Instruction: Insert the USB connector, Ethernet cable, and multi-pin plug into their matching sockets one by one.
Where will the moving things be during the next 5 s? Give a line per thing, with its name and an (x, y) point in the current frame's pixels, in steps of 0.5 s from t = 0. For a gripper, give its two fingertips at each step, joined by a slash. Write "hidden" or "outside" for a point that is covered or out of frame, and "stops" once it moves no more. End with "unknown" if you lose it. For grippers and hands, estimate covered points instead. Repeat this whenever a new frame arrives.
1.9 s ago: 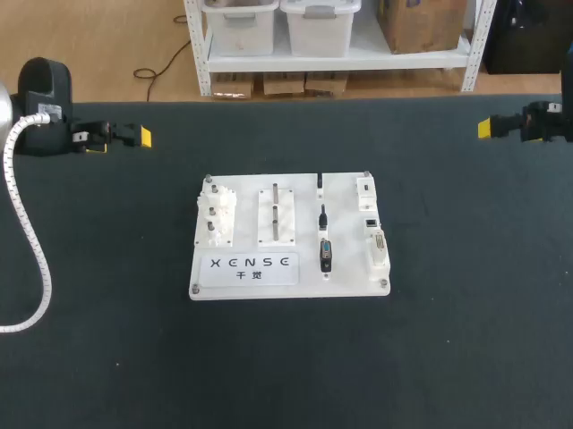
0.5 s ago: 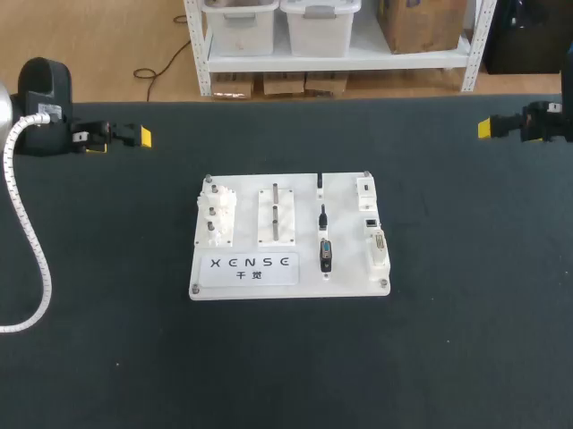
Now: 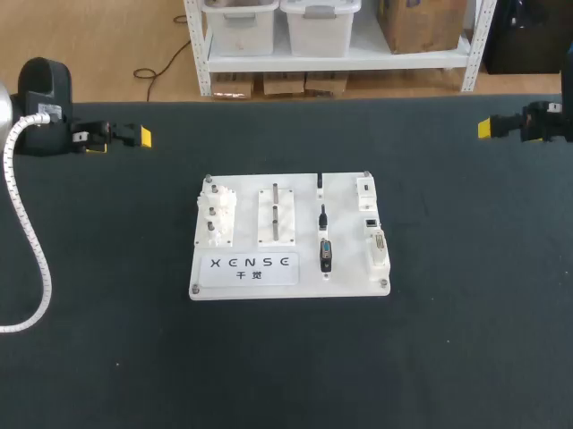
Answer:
robot's right gripper: (482, 133)/(521, 136) (482, 133)/(521, 136) (482, 133)/(521, 136) (475, 136)/(514, 138) (390, 127)/(433, 123) (320, 133)/(368, 128) (289, 163)/(338, 159) (291, 175)/(339, 173) (287, 184)/(336, 181) stops

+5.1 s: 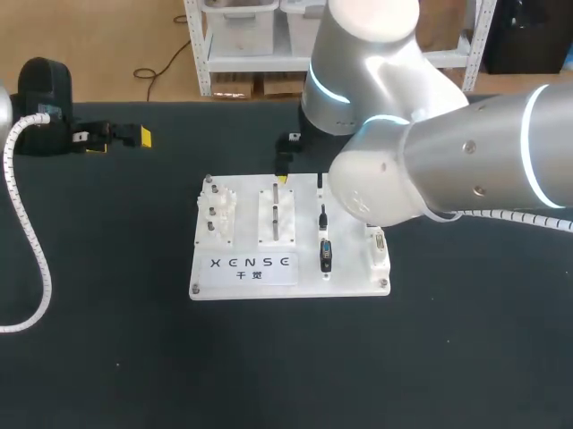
robot's right gripper: (287, 180)/(336, 180) (287, 180)/(335, 180) (287, 181)/(336, 185) (283, 180)/(332, 182) (294, 184)/(338, 185) (305, 182)/(328, 183) (306, 183)/(330, 184) (311, 183)/(329, 183) (314, 184)/(325, 185) (318, 183)/(323, 183) (319, 180)/(324, 180)

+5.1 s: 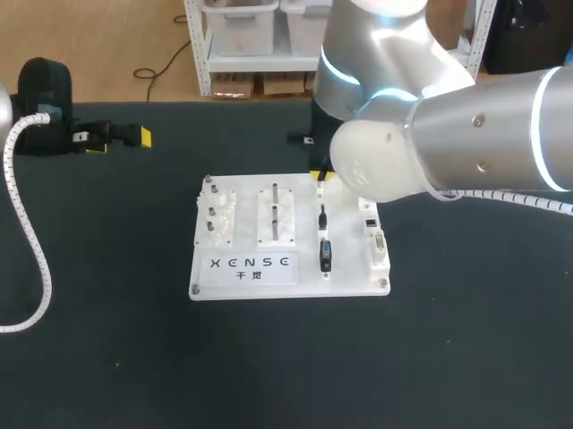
small black USB connector: (323, 175) (331, 168) (354, 168) (366, 174) (370, 178) (370, 179) stops
robot's right gripper: (319, 177)/(324, 177) (325, 169)/(330, 169) (351, 171)/(356, 171) (367, 177)/(372, 177) (367, 182)/(372, 182) (367, 181)/(372, 181) (368, 184)/(373, 184) (367, 185)/(372, 185) (361, 185)/(369, 184) (322, 182)/(368, 180) (314, 214)/(367, 212)

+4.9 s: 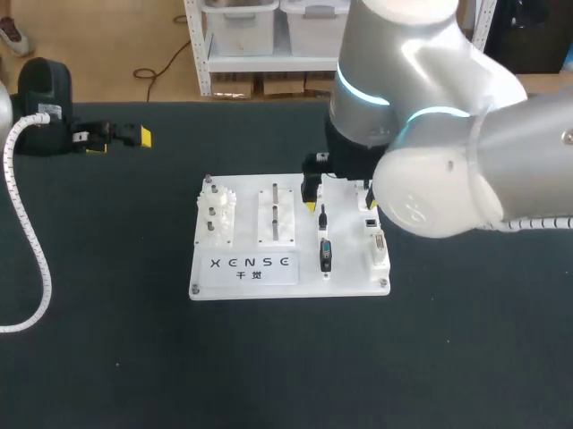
black Ethernet plug: (322, 217) (322, 217) (322, 217) (322, 217) (322, 217) (323, 216) (327, 209) (348, 205) (366, 202) (370, 204) (373, 207)
robot's right gripper: (316, 209)/(369, 206) (304, 226)/(356, 226) (306, 219)/(340, 218) (312, 224)/(335, 224) (317, 226)/(333, 225) (320, 224)/(329, 224) (322, 216)/(330, 216) (344, 204)/(352, 204) (362, 209)/(370, 208) (367, 214)/(375, 213) (369, 214)/(377, 213)

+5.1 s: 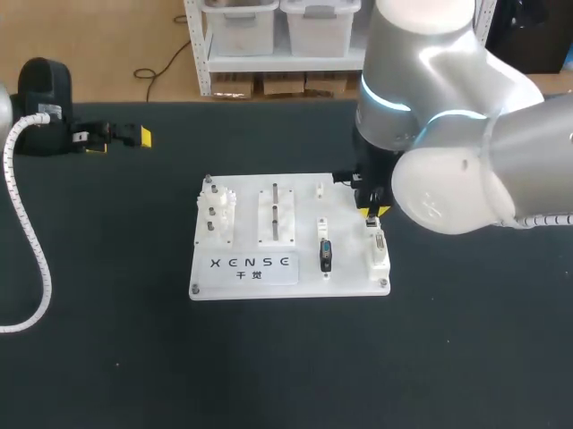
robot's right gripper: (369, 214)/(377, 213) (369, 214)/(377, 213) (370, 215)/(379, 214) (372, 215)/(380, 214) (371, 216)/(379, 215) (369, 216)/(377, 215) (370, 219)/(378, 219) (371, 223)/(379, 222) (358, 216)/(378, 214) (327, 205)/(379, 200) (312, 212)/(366, 206)

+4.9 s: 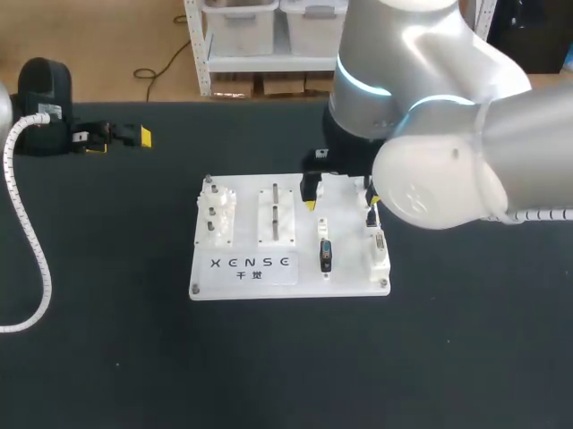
robot's right gripper: (316, 207)/(370, 203) (305, 219)/(359, 214) (298, 232)/(353, 225) (296, 244)/(351, 235) (296, 248)/(350, 240) (296, 248)/(350, 240) (296, 248)/(350, 240) (293, 257)/(349, 252) (292, 261)/(347, 255) (305, 262)/(348, 258) (318, 260)/(337, 258)

